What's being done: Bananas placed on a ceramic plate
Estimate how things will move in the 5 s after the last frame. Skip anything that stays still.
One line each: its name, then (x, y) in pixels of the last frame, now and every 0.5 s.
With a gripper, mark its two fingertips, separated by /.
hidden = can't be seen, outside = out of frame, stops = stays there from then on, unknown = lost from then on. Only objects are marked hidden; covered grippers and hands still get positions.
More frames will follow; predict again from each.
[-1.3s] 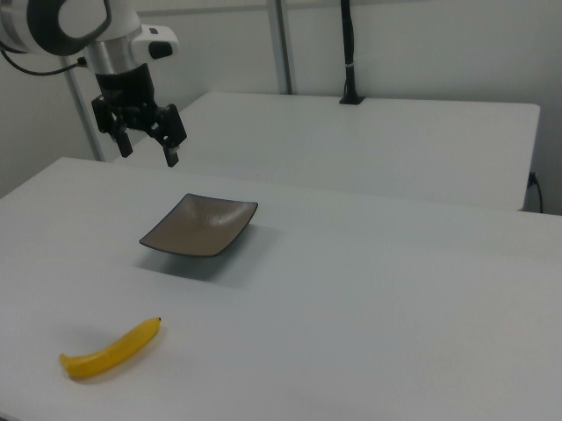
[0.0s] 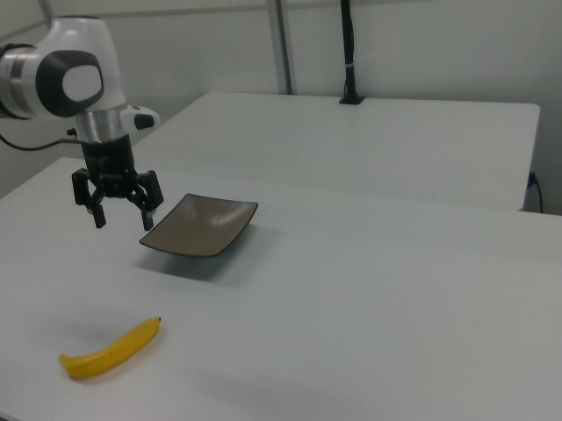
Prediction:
yellow banana: (112, 353) (112, 353) (112, 353) (112, 353) (112, 353) (112, 356) (112, 359) (111, 357) (109, 313) (107, 269) (114, 235)
gripper: (149, 230)/(105, 228) (144, 274)/(103, 270) (145, 310)/(114, 299) (151, 336)/(120, 324) (154, 342)/(124, 330) (152, 344)/(128, 335) (149, 349)/(134, 343) (149, 346)/(137, 341) (153, 296)/(139, 294) (146, 233)/(130, 231) (151, 226)/(136, 223)

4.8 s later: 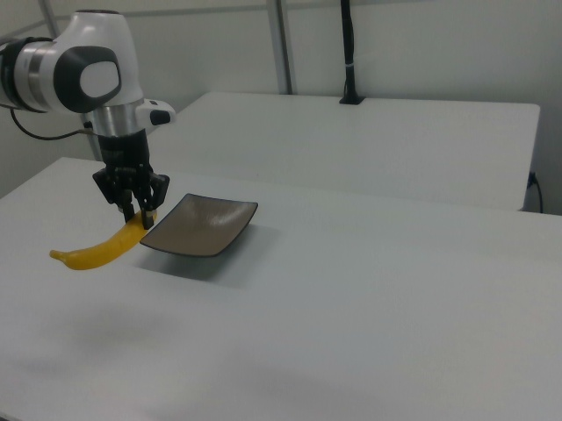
yellow banana: (106, 246) (122, 224) (161, 217) (179, 218) (198, 218) (201, 222) (203, 226) (205, 230) stops
gripper: (149, 228)/(134, 226) (162, 208)/(148, 205) (198, 199)/(185, 195) (212, 193)/(201, 186) (227, 210)/(217, 202) (229, 220)/(217, 211) (235, 221)/(208, 201) (218, 194)/(188, 174) (175, 174)/(140, 160) (167, 176)/(130, 167) (172, 172)/(134, 165)

